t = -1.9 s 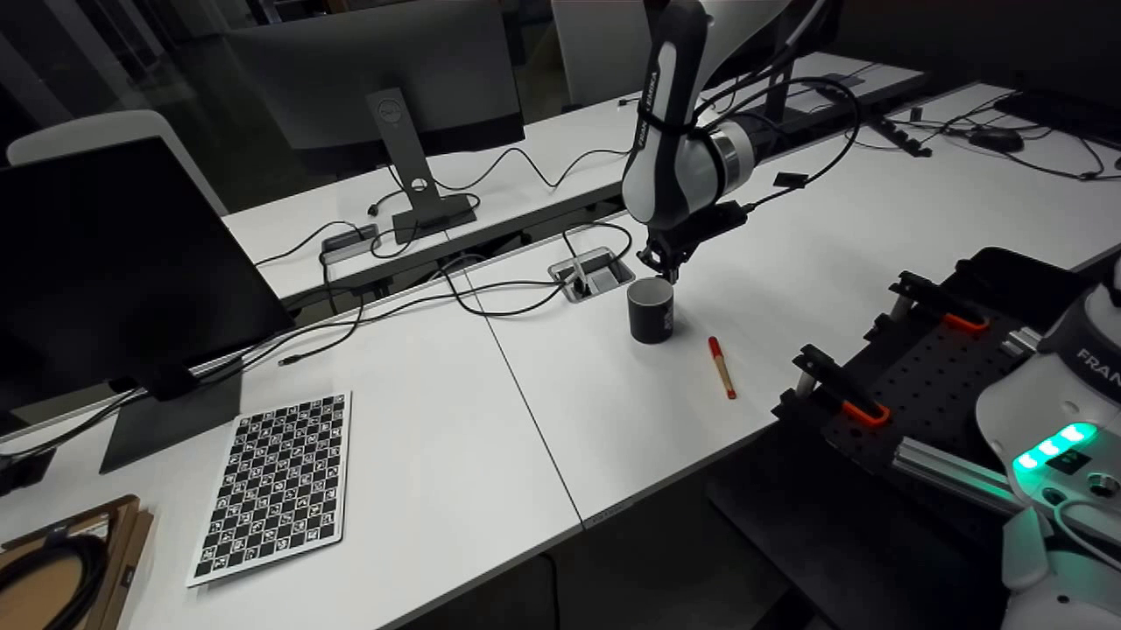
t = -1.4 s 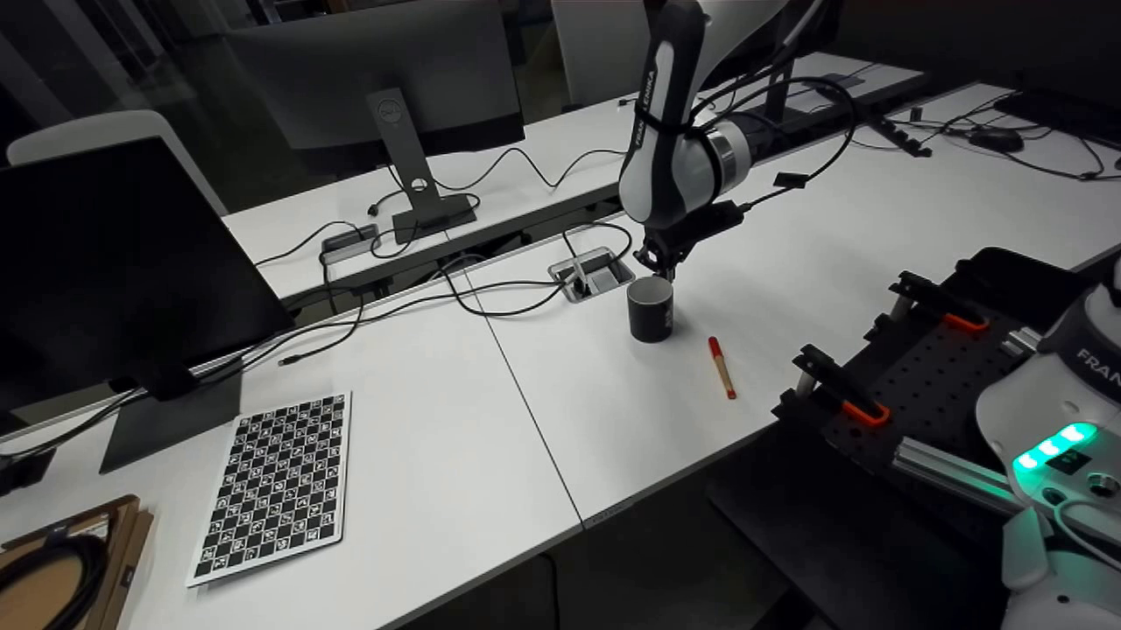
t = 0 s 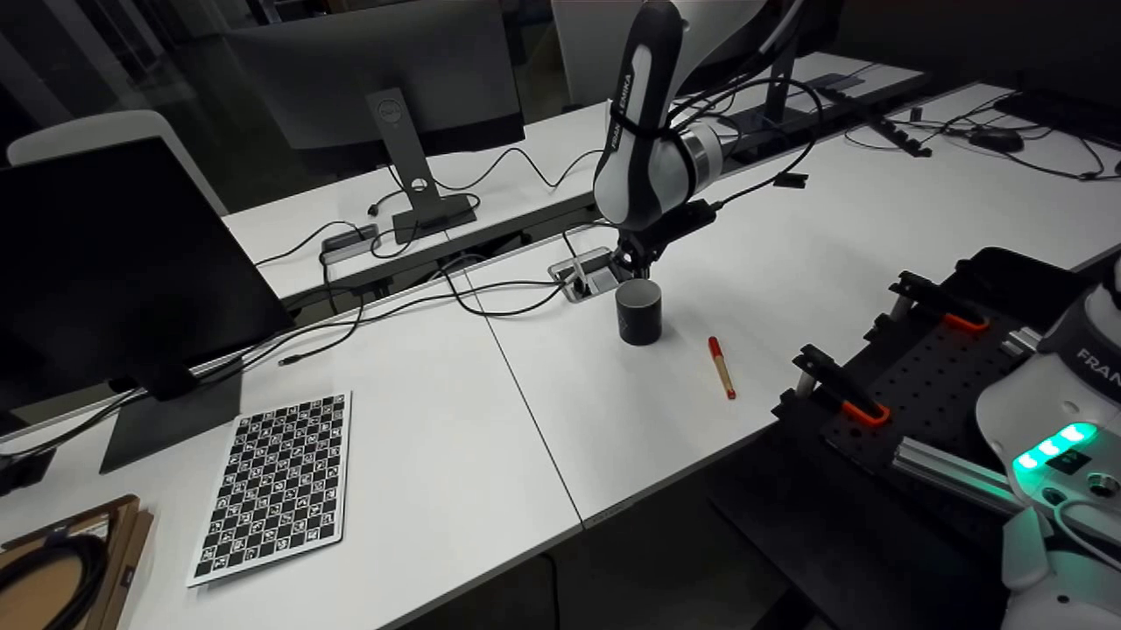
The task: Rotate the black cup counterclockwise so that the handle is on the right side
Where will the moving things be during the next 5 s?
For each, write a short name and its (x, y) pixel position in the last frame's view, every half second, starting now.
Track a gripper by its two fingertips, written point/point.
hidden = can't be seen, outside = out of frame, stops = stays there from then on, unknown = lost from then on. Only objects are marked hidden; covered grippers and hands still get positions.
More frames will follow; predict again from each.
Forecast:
gripper: (643, 281)/(643, 281) (634, 280)/(634, 280) (631, 280)/(631, 280) (628, 279)/(628, 280) (625, 280)/(625, 280) (621, 282)/(621, 282) (617, 285)/(617, 285) (610, 289)/(610, 289) (604, 293)/(604, 293) (598, 297)/(598, 297) (596, 301)/(595, 302)

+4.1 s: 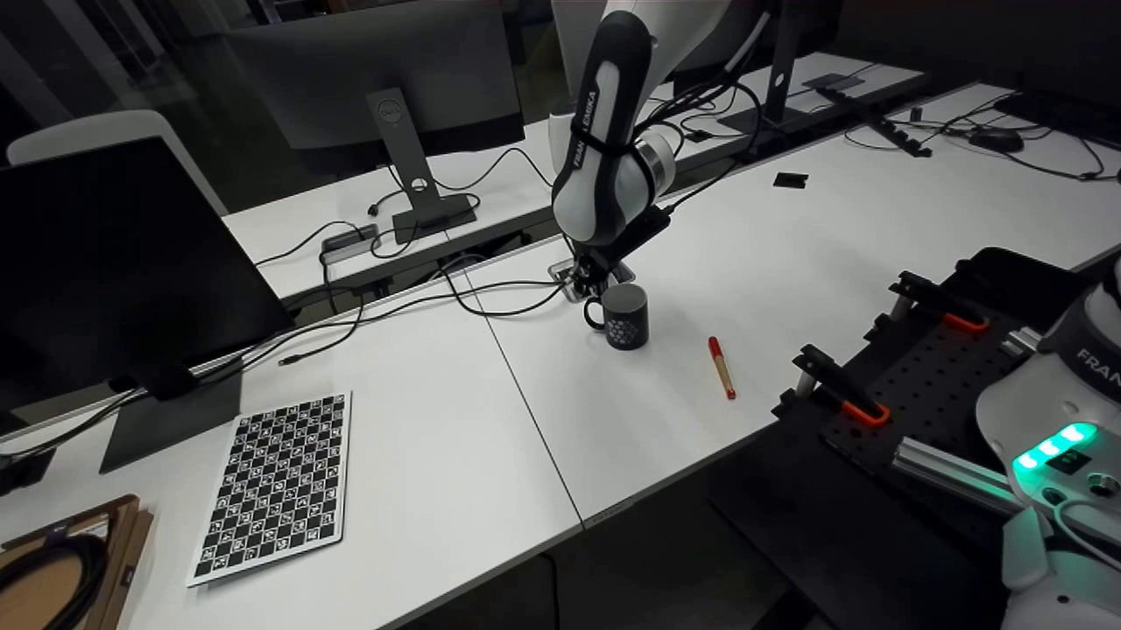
gripper: (603, 294)/(602, 294) (597, 297)/(597, 297) (595, 303)/(595, 304) (594, 308)/(593, 308) (592, 311)/(591, 312) (591, 317)/(590, 317) (592, 322)/(592, 322) (594, 324)/(593, 324) (595, 327)/(595, 327) (598, 330)/(597, 331) (601, 334)/(601, 334)

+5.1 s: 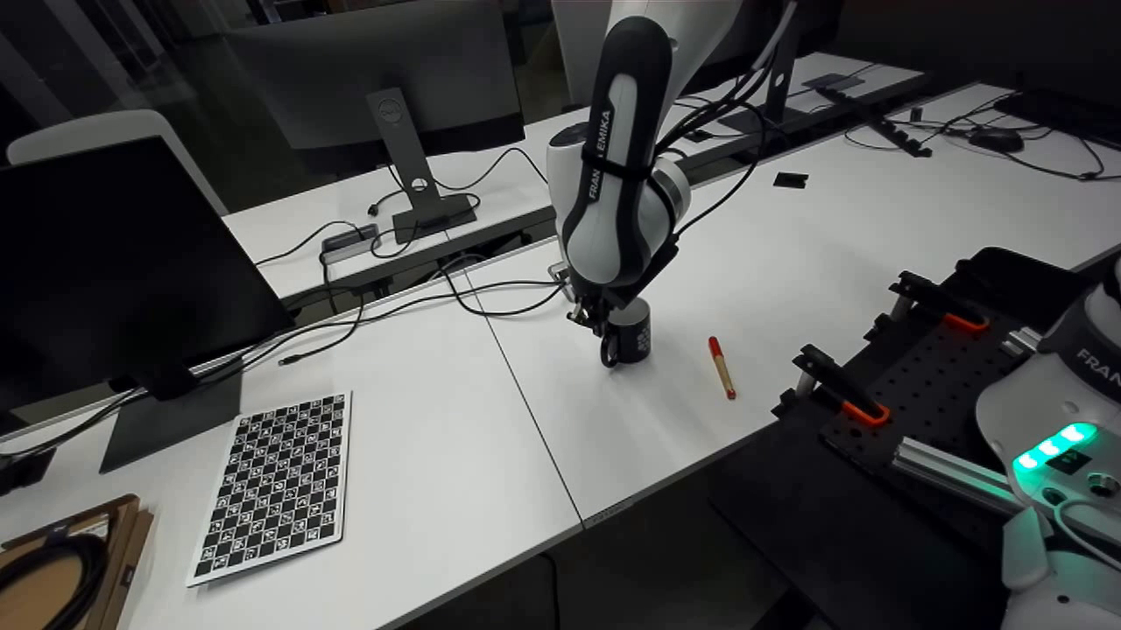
black cup: (627, 331) (631, 331) (636, 333) (638, 333) (642, 331) (647, 328) (652, 326) (655, 324) (658, 322) stops
gripper: (602, 334)/(602, 335) (610, 338)/(610, 338) (617, 337)/(616, 338) (623, 338)/(622, 338) (633, 340)/(633, 340) (640, 338)/(639, 338) (645, 335)/(645, 336) (654, 333)/(653, 333) (662, 333)/(661, 333) (670, 332)/(670, 333) (675, 331)/(675, 331)

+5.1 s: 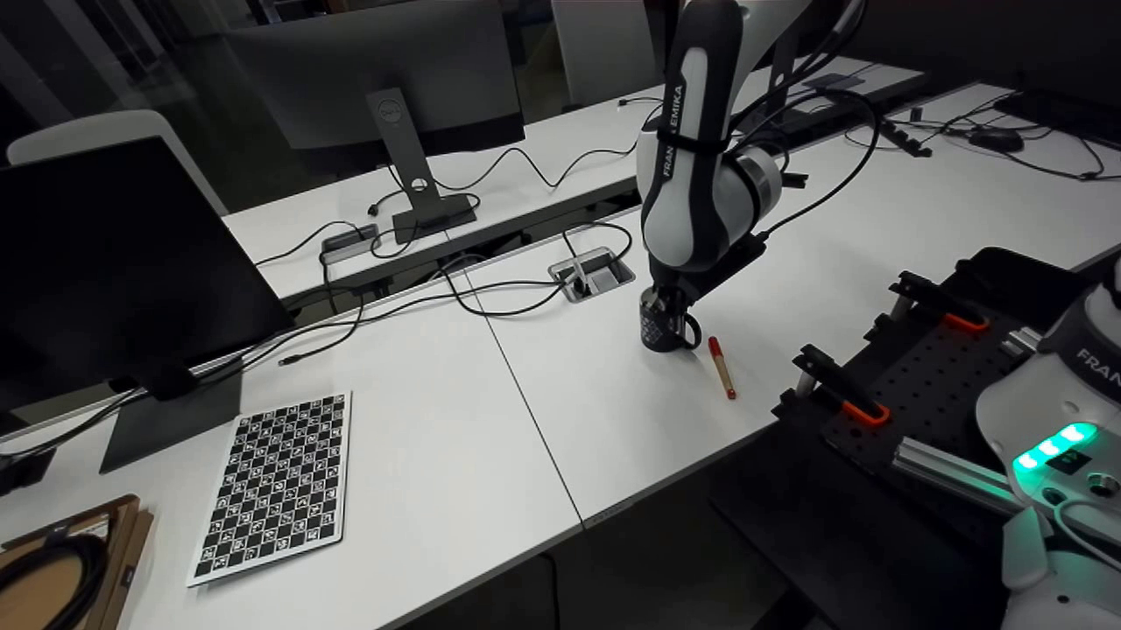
gripper: (677, 330)/(677, 330) (686, 323)/(686, 323) (694, 317)/(693, 317) (698, 313)/(698, 313) (705, 312)/(704, 312) (711, 309)/(710, 310) (707, 302)/(706, 302) (706, 301)/(705, 302) (707, 298)/(706, 298) (707, 291)/(706, 291) (714, 271)/(710, 273)

